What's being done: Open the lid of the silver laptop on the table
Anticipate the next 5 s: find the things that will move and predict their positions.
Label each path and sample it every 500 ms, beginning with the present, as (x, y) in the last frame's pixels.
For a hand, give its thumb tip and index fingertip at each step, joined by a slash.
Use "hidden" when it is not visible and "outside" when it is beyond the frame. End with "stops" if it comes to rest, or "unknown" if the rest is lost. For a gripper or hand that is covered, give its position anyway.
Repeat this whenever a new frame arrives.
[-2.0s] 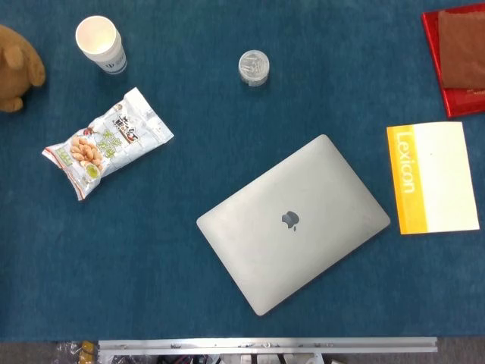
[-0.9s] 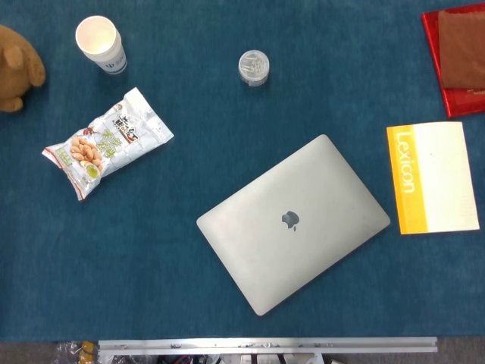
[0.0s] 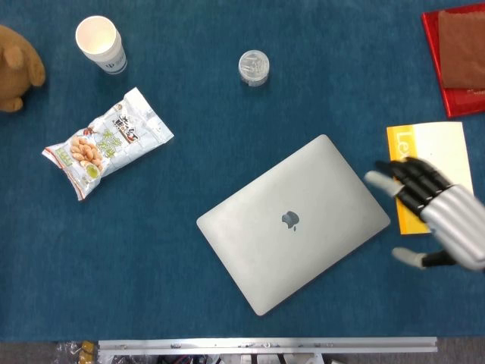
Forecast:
silver laptop: (293, 223) (293, 223) (293, 223) (293, 223) (293, 223) (291, 221) (288, 209) (285, 189) (286, 169) (287, 155) (287, 152)
right robot hand: (395, 252)/(367, 176) (339, 298)/(290, 231) (321, 313)/(264, 260) (303, 311)/(246, 264) (293, 305)/(237, 260) (286, 299)/(233, 255) (276, 284)/(228, 244) (263, 259)/(221, 221) (254, 234)/(215, 194) (260, 212)/(222, 170) (284, 199)/(246, 154)

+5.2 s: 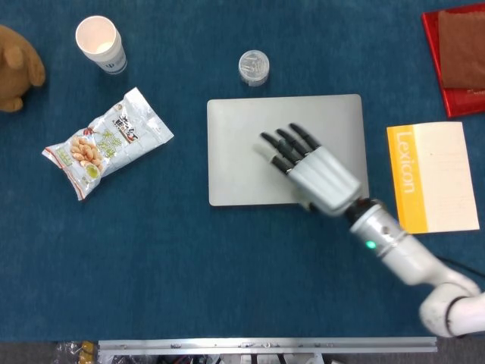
silver laptop: (287, 150) (287, 150) (287, 150) (287, 150) (287, 150) (279, 149) (266, 146) (251, 142) stops
right robot hand: (294, 194)/(255, 147) (375, 174)/(339, 119) (396, 171)/(359, 118) (383, 173)/(345, 124) (372, 172)/(334, 126) (360, 171)/(322, 128) (347, 170)/(308, 129) (332, 166)/(293, 125) (326, 172)/(289, 128) (301, 194)/(261, 146) (263, 205)/(222, 160)

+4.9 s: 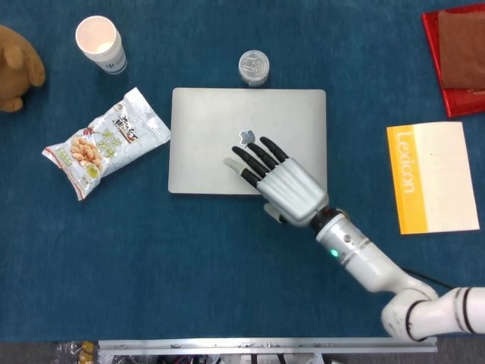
silver laptop: (248, 141) (248, 141) (248, 141) (246, 137) (244, 131) (243, 128) stops
small clear plastic jar: (254, 67) (254, 67) (254, 67) (254, 66) (254, 62) (255, 60) stops
left robot hand: outside outside outside outside outside (27, 262)/(42, 190) (57, 264)/(86, 195) (99, 262)/(143, 202) (127, 252)/(178, 199) (140, 235)/(190, 184) (144, 225)/(191, 174)
right robot hand: (266, 206)/(225, 161) (251, 201)/(211, 155) (244, 197)/(205, 151) (240, 191)/(203, 150) (235, 178)/(198, 142) (232, 165)/(193, 129) (231, 159)/(192, 123) (231, 156)/(191, 119) (230, 154)/(191, 117) (230, 153)/(191, 116) (233, 149)/(193, 112)

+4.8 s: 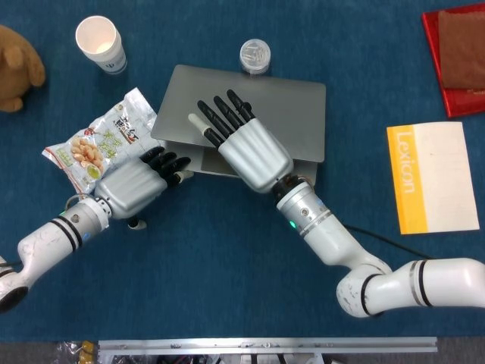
silver laptop: (242, 124) (244, 124) (245, 124) (246, 124) (246, 123) (247, 112) (249, 99) (251, 92) stops
left robot hand: (144, 224)/(192, 173) (144, 225)/(191, 176) (143, 225)/(192, 176) (142, 223)/(192, 175) (144, 221)/(191, 172) (145, 220)/(190, 171) (146, 220)/(190, 171) (147, 220)/(190, 171) (144, 215)/(186, 162) (111, 201)/(137, 134) (28, 199)/(23, 120)
right robot hand: (230, 153)/(190, 116) (239, 141)/(199, 103) (253, 122)/(214, 77) (265, 104)/(227, 59) (277, 85)/(241, 39) (299, 57)/(268, 12) (323, 33)/(297, 0) (339, 20)/(316, 0) (334, 26)/(312, 0) (381, 39)/(360, 0) (483, 100)/(474, 32)

